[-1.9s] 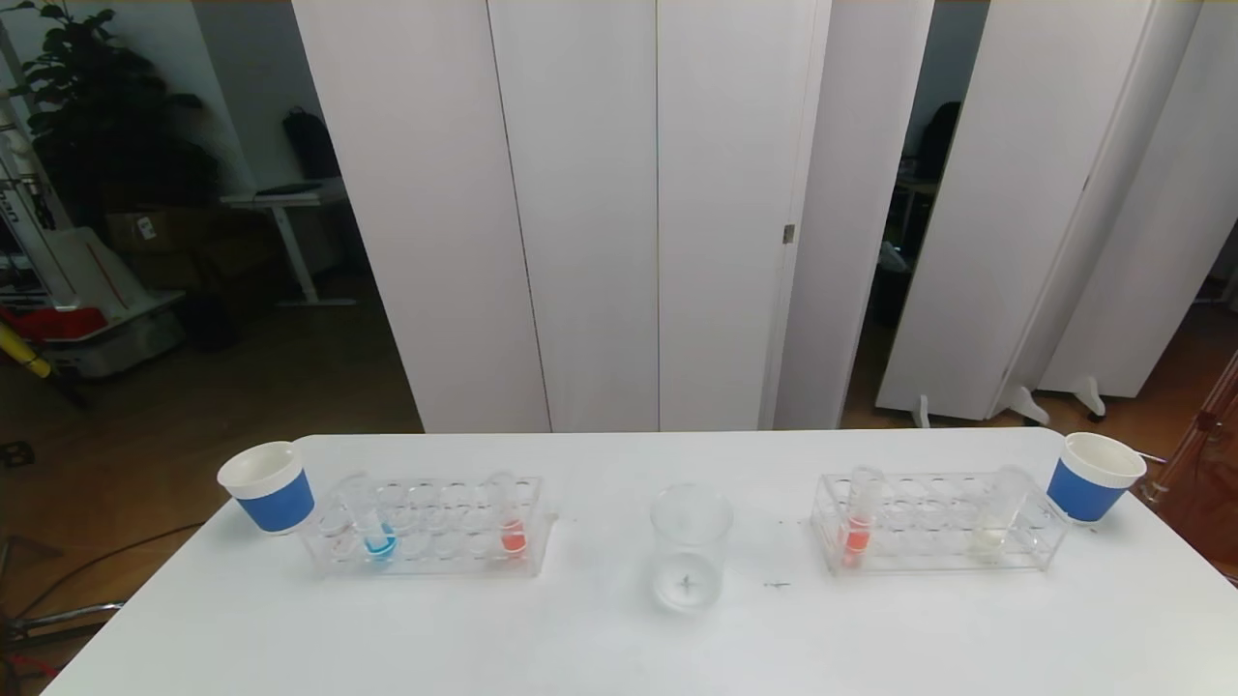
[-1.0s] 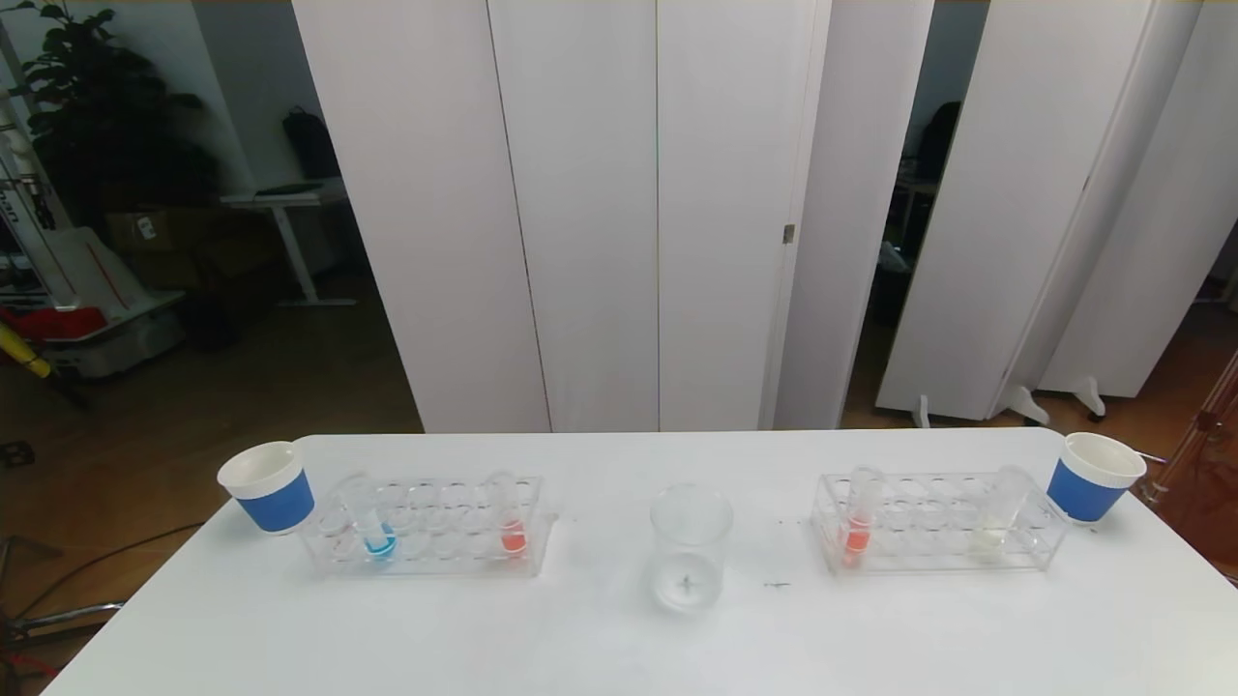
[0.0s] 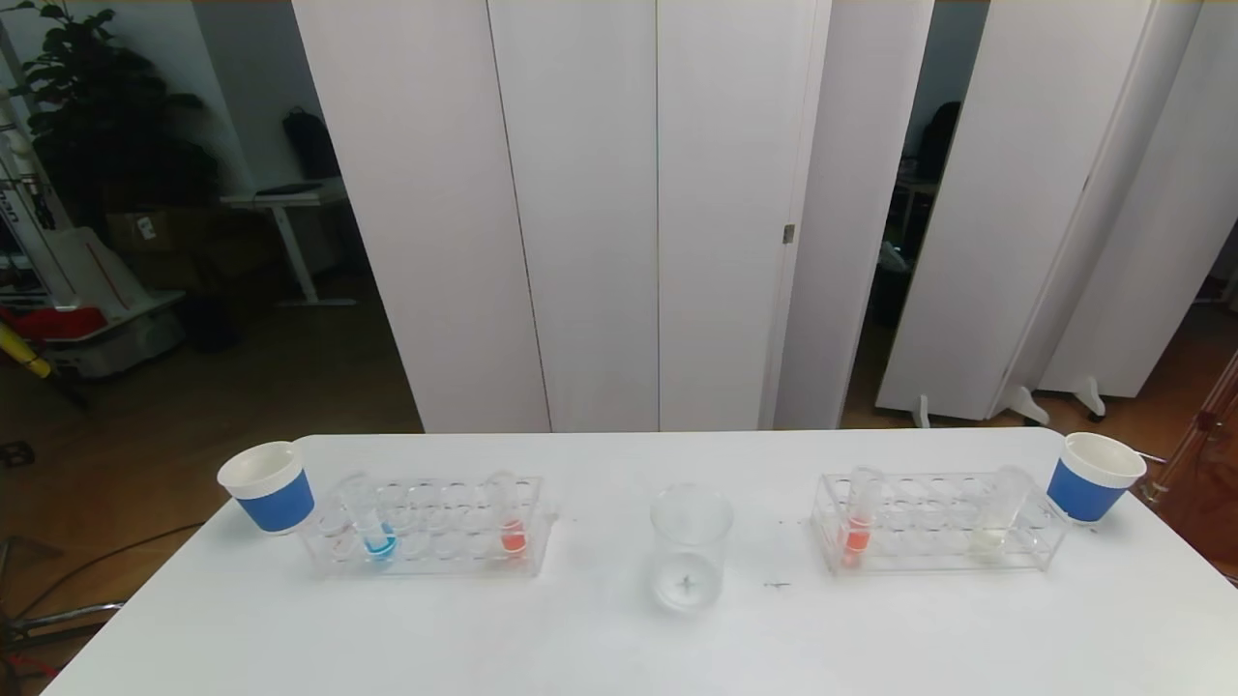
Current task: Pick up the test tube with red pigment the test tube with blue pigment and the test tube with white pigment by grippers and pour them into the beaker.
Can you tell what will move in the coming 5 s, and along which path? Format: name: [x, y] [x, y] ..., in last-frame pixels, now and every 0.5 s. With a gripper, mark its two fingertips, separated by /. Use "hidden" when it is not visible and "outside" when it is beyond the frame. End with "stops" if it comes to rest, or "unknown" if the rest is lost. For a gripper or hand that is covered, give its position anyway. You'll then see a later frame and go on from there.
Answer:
robot's right gripper: outside outside outside outside [1110, 452]/[1236, 438] [988, 486]/[1095, 468] [939, 542]/[1042, 527] [894, 541]/[991, 525] [865, 522]/[957, 508] [839, 507]/[926, 495] [838, 503]/[925, 490]

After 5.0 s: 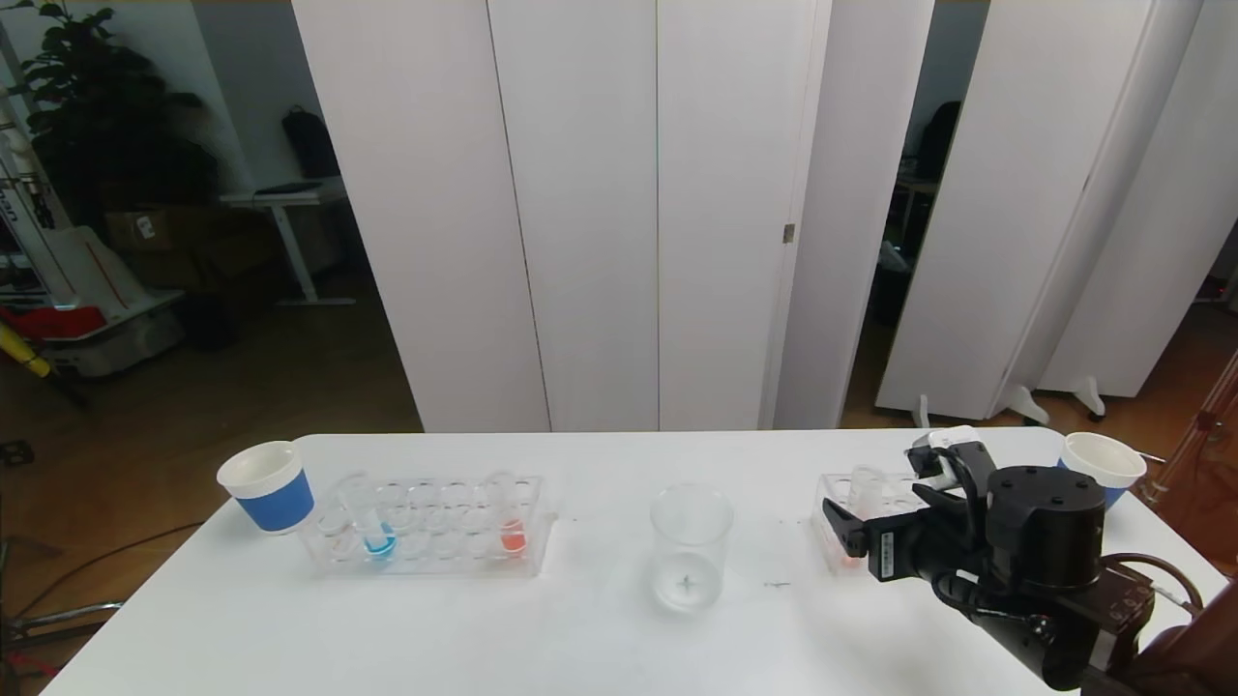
test tube with red pigment: [861, 518] [861, 518] [860, 517] [859, 516] [859, 516] [861, 507] [868, 478] [875, 449] [874, 405] [847, 351] [795, 348]
robot's right gripper: [838, 503]/[925, 490] [832, 496]/[919, 482] [862, 489]/[880, 486] [855, 493]/[882, 488] [854, 494]/[881, 490] [852, 497]/[879, 492] [859, 470]/[887, 466] [870, 436]/[899, 431] [877, 386]/[907, 382] [845, 323]/[871, 319] [788, 316]/[810, 309]

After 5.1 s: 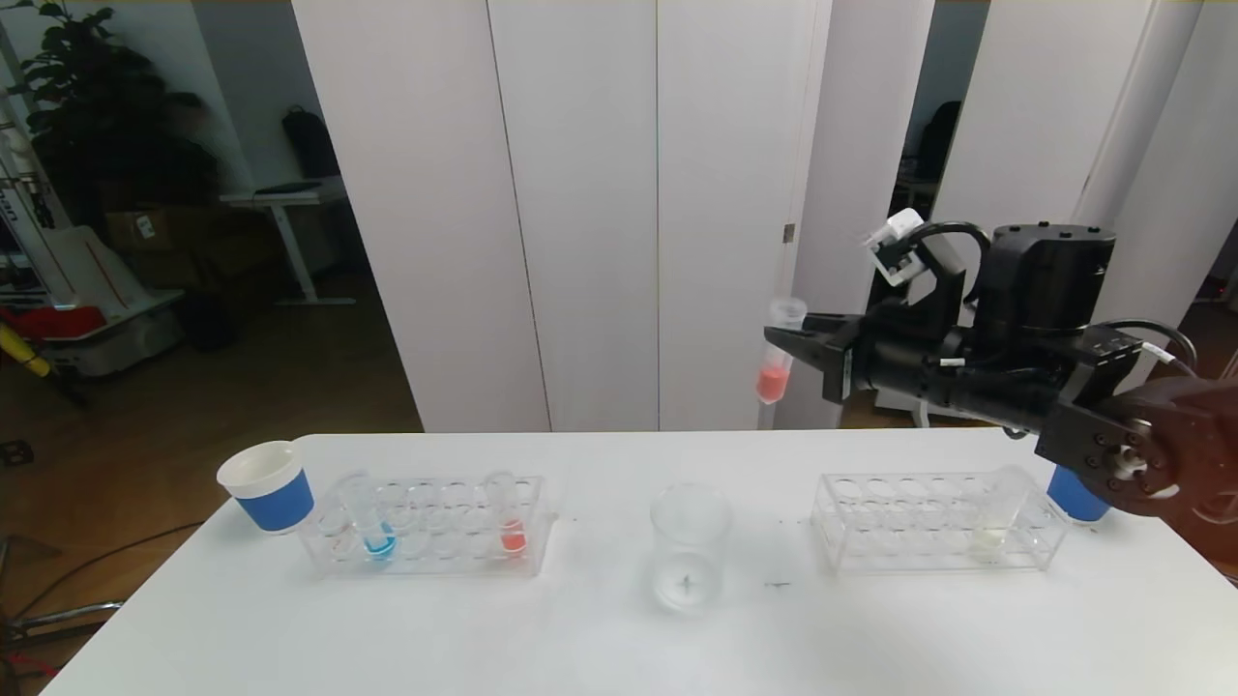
test tube with red pigment: [780, 350] [743, 354] [723, 380] [725, 395] [725, 401] [722, 413] [719, 417] [714, 415] [709, 414] [701, 413] [692, 413]
robot's right gripper: [776, 329]/[796, 318] [737, 340]/[756, 323] [716, 379]/[731, 354] [722, 401]/[733, 370] [720, 412]/[728, 379] [716, 430]/[721, 397] [727, 426]/[731, 394] [715, 423]/[717, 392] [707, 426]/[709, 395] [699, 426]/[700, 397] [690, 431]/[690, 402]

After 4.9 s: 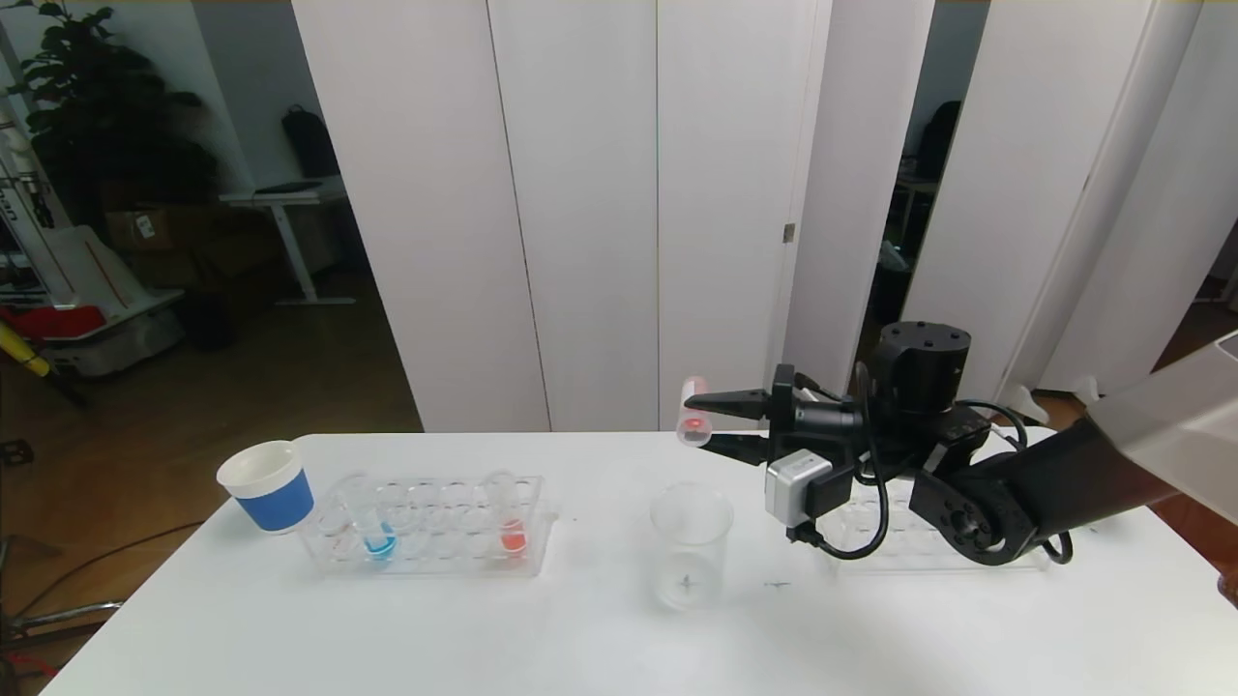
test tube with red pigment: [694, 412] [687, 417] [691, 410] [685, 406] [687, 403] [689, 399] [690, 396] [688, 393] [686, 389] [688, 384] [705, 368]
robot's right gripper: [693, 428]/[694, 399] [686, 433]/[685, 405] [690, 427]/[689, 400] [685, 423]/[685, 396] [688, 422]/[687, 396] [691, 420]/[690, 394] [692, 413]/[690, 389] [690, 409]/[688, 386] [687, 409]/[685, 386] [685, 402]/[684, 379] [685, 388]/[684, 361]

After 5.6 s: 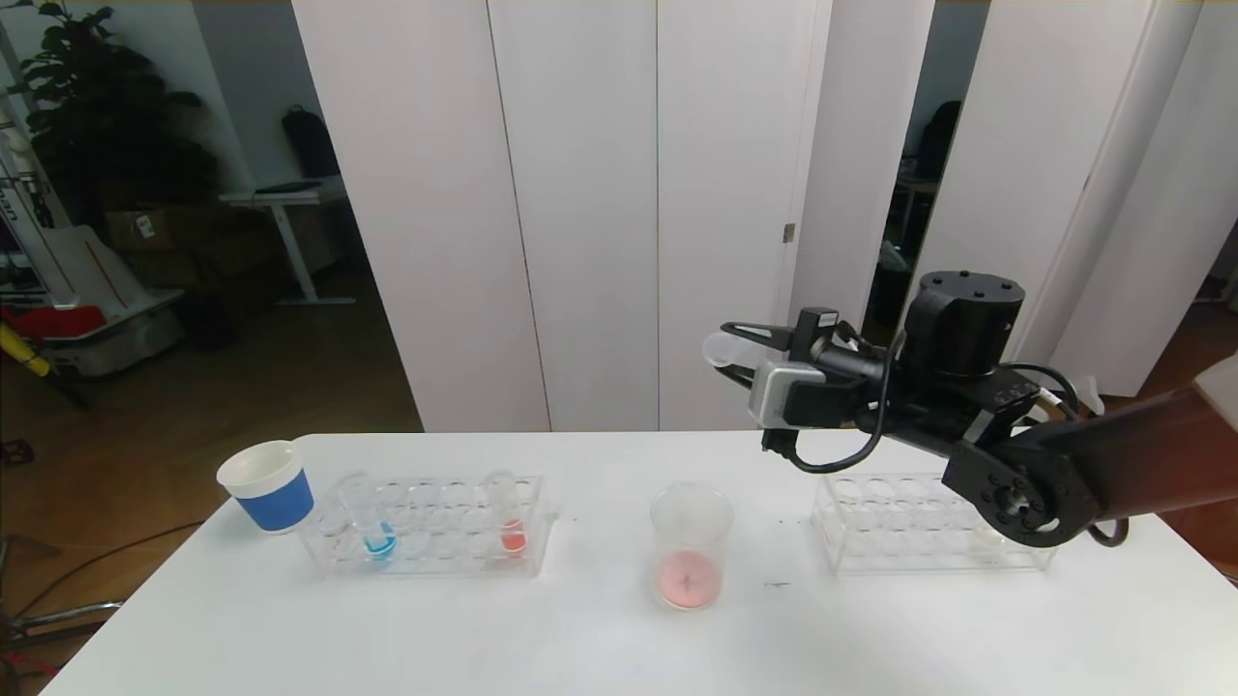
test tube with red pigment: [725, 350] [764, 314] [789, 331] [813, 336] [862, 327] [978, 294] [1142, 277] [1215, 307] [1189, 360] [1159, 405] [1139, 434]
robot's right gripper: [724, 357]/[731, 327] [756, 309]/[782, 291] [783, 315]/[812, 311] [808, 317]/[838, 320] [852, 308]/[883, 313] [968, 274]/[1004, 280] [1165, 242]/[1209, 252] outside [1221, 340]/outside [1184, 387]/[1219, 402] [1163, 412]/[1196, 428]

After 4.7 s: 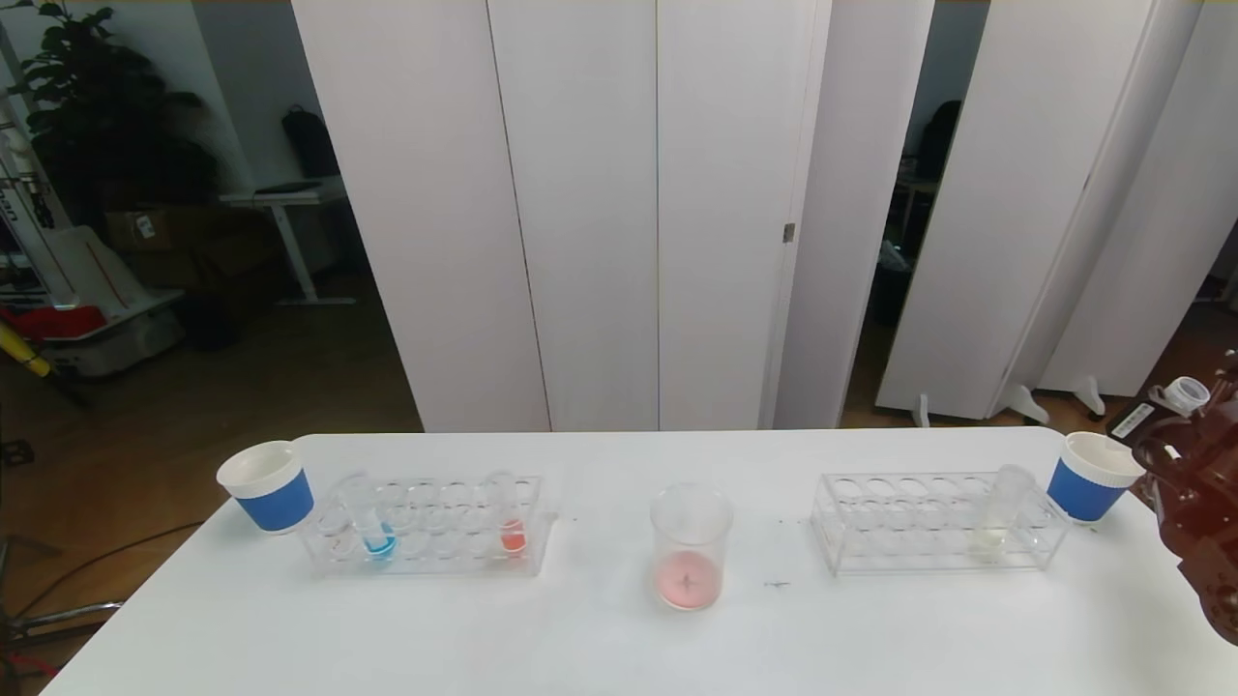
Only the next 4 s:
test tube with red pigment: [1149, 420] [1134, 441] [1123, 449] [1116, 461] [1108, 474] stops
robot's right gripper: [1173, 397]/[1207, 413] [1158, 418]/[1191, 434] [1146, 429]/[1178, 444] [1136, 427]/[1168, 441] [1100, 416]/[1198, 458] [1098, 413]/[1201, 452] [1111, 384]/[1223, 416] [1121, 361]/outside [1185, 357]/outside

